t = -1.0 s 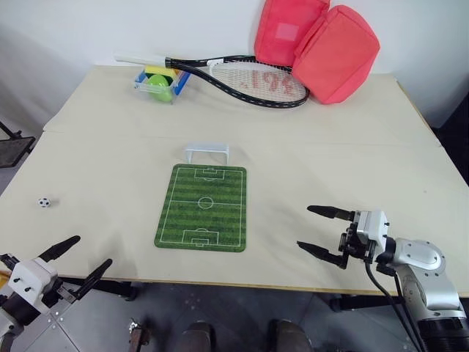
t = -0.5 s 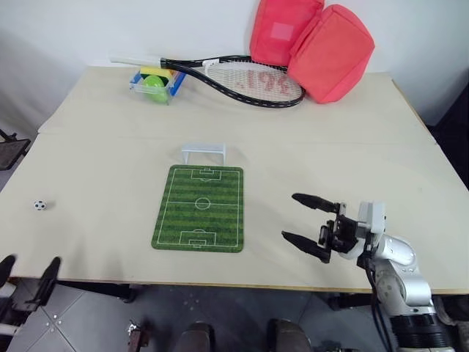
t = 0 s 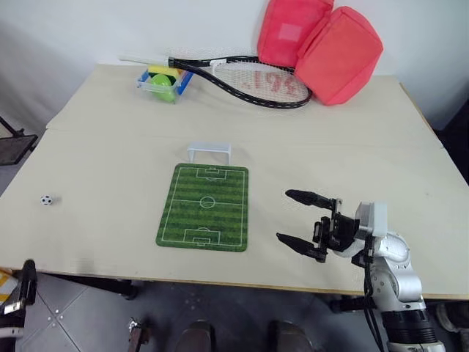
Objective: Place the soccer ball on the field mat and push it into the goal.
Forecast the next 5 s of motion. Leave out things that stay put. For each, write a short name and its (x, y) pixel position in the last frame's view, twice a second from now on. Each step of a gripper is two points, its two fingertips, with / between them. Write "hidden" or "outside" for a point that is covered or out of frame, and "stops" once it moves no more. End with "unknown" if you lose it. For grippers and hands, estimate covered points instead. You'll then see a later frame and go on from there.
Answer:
small black-and-white soccer ball: (46, 200) hidden (34, 208) (34, 209) (159, 198) (193, 238) (198, 232) stops
left gripper: (0, 262)/(30, 260) (7, 192)/(48, 183) (19, 199)/(48, 192) (30, 205)/(45, 199) (165, 191)/(169, 202) (202, 232)/(202, 246) (207, 224)/(207, 248) (208, 222)/(206, 252) (184, 218)/(185, 252) (194, 260)/(195, 265) (207, 231)/(208, 235)
right gripper: (285, 192)/(276, 234) (287, 194)/(277, 235) (291, 193)/(279, 232) (292, 185)/(277, 223) (317, 205)/(309, 249) (329, 215)/(317, 257) (328, 213)/(314, 256) (322, 214)/(309, 255) (316, 216)/(305, 258) (306, 216)/(300, 261) (310, 207)/(298, 248)

